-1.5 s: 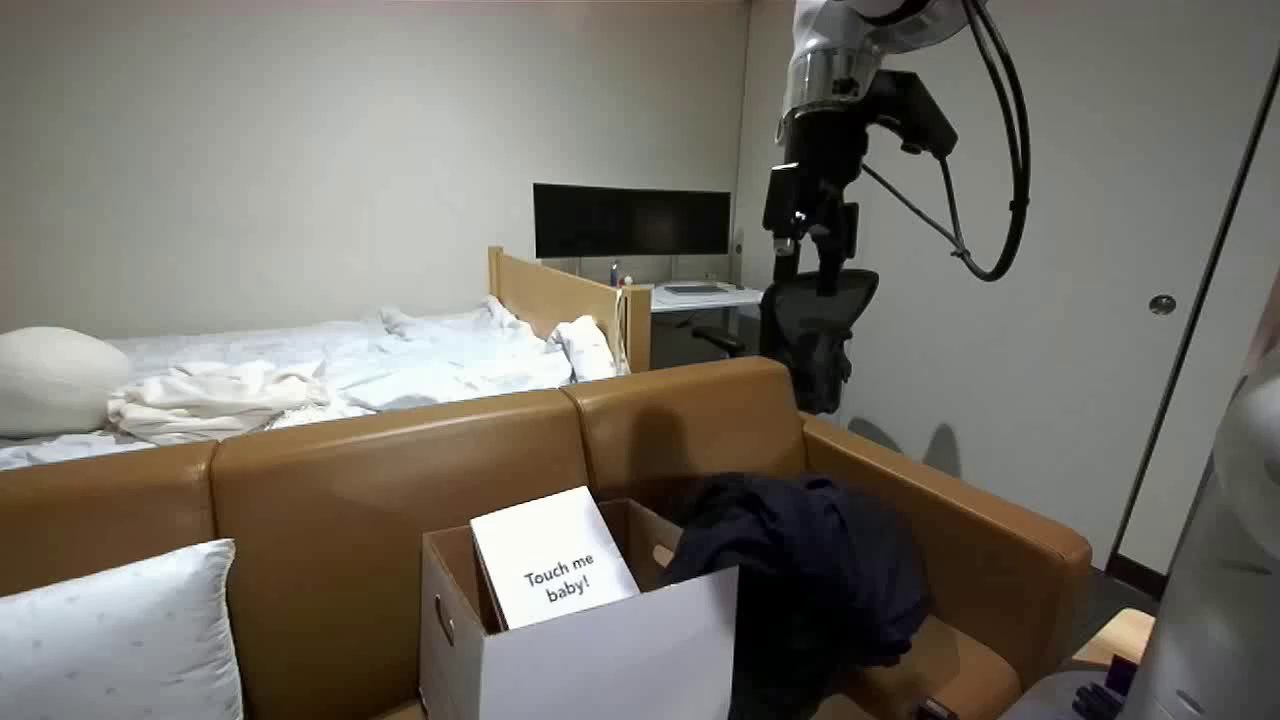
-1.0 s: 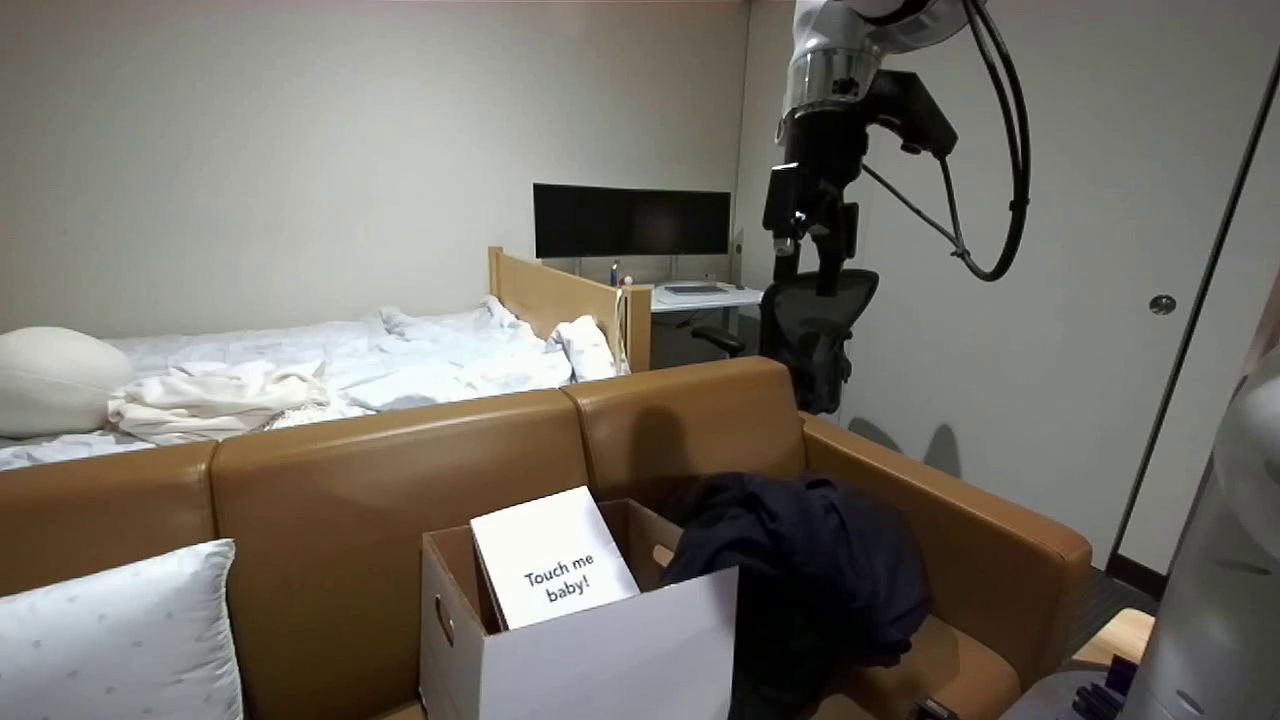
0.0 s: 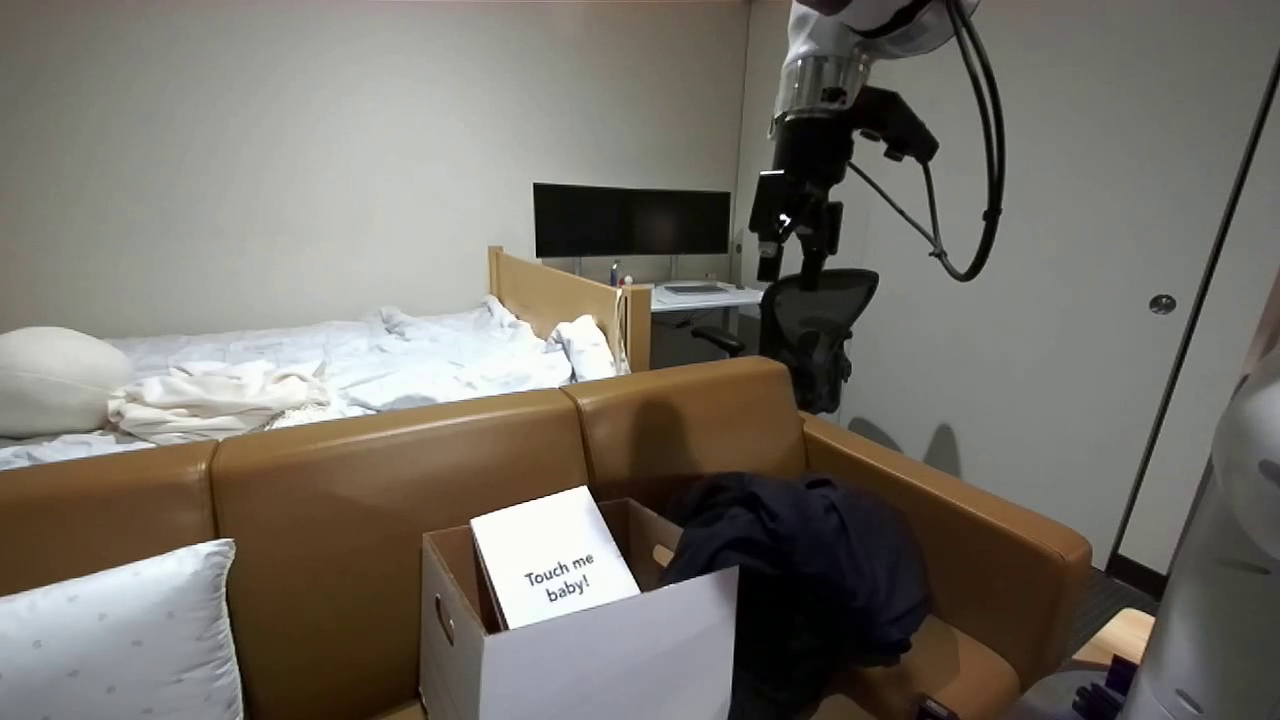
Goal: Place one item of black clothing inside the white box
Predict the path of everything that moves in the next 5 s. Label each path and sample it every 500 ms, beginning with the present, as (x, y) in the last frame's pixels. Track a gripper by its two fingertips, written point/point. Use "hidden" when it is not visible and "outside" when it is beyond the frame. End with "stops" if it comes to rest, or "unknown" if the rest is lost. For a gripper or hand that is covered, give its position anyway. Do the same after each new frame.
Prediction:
gripper: (809, 292)/(770, 285) (837, 288)/(803, 302) (863, 321)/(828, 335) (829, 405)/(794, 417) (816, 480)/(782, 495) (799, 485)/(766, 501) (808, 526)/(780, 544) (792, 521)/(777, 528) (772, 555)/(770, 555) (786, 547)/(784, 548) (772, 478)/(770, 479)

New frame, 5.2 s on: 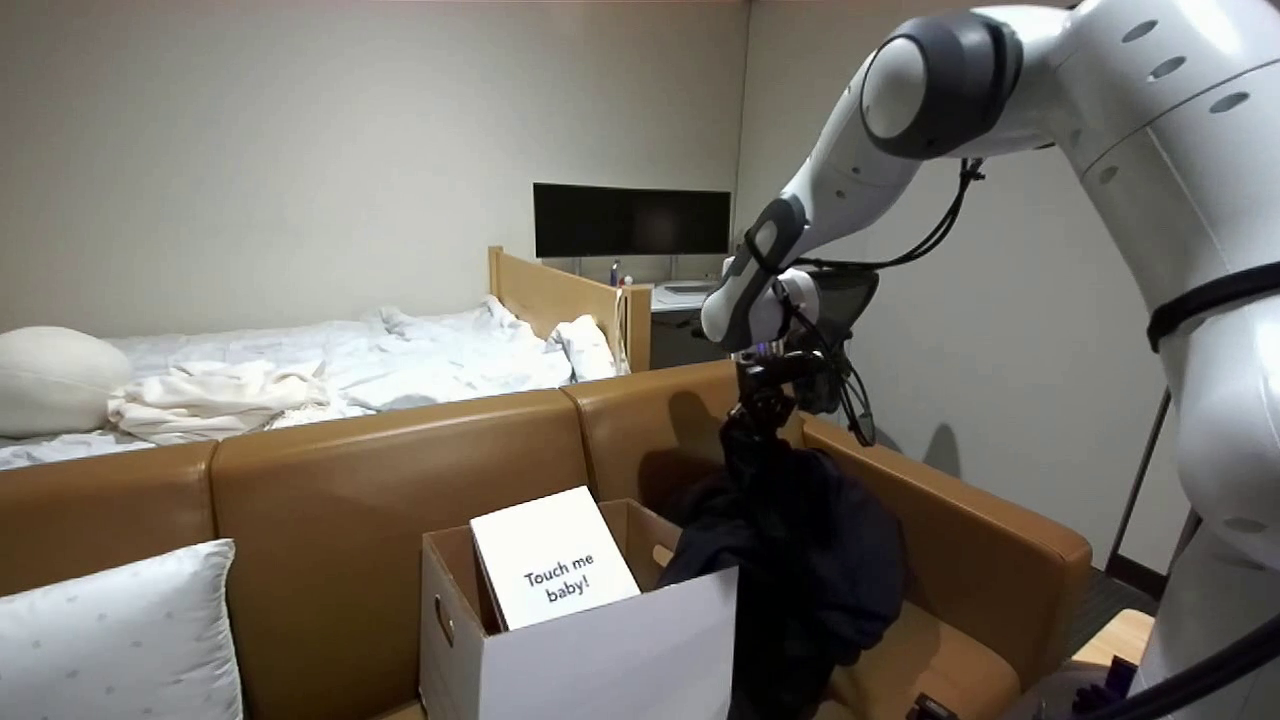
black jacket with white stripes: (808, 538) (810, 517) (799, 484) (751, 415) (718, 366) (709, 318) (673, 227) (596, 228) (578, 296) (603, 386) (575, 482)
gripper: (769, 450)/(767, 451) (818, 393)/(816, 393) (786, 369)/(784, 370) (740, 248)/(738, 249) (732, 178)/(730, 178) (724, 104)/(721, 105) outside outside (580, 65)/(578, 66) (569, 147)/(566, 148) (520, 355)/(517, 356)

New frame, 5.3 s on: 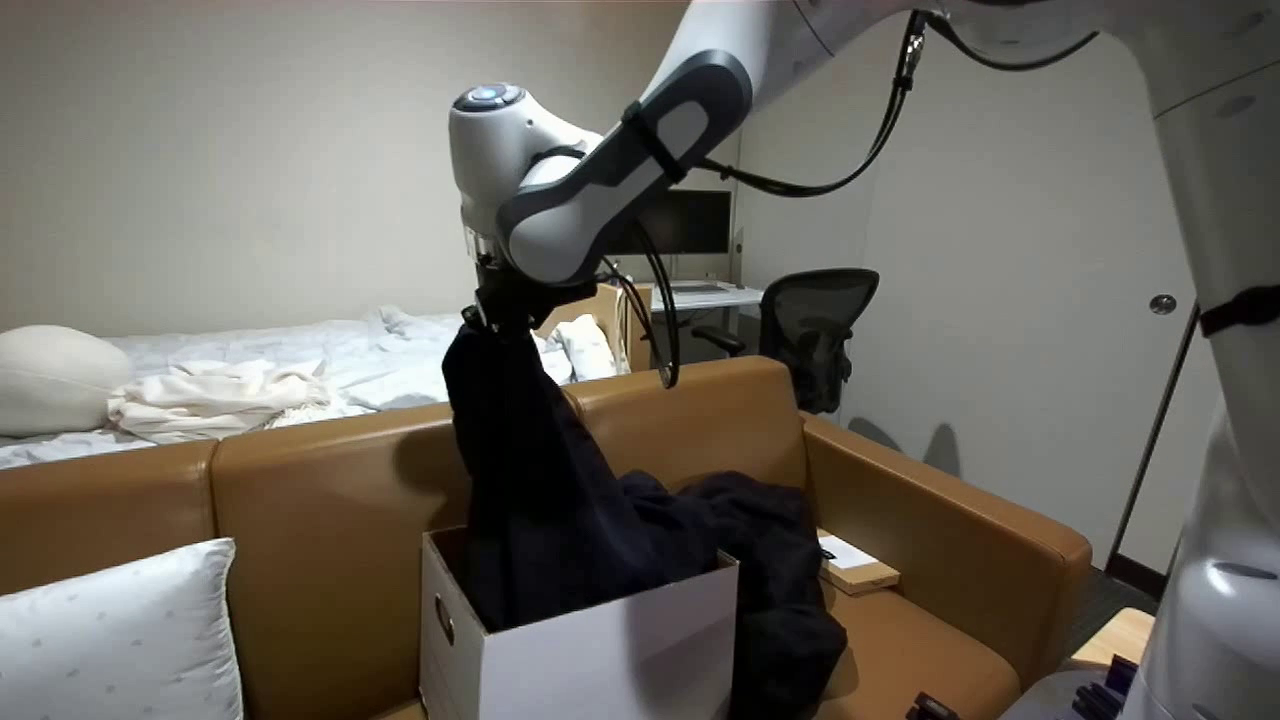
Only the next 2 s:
black jacket with white stripes: (558, 518) (588, 567) (594, 610) (588, 601) (582, 592)
gripper: (519, 350)/(516, 351) (578, 467)/(575, 468) (598, 601)/(595, 601) (554, 547)/(529, 549) (579, 454)/(532, 472)

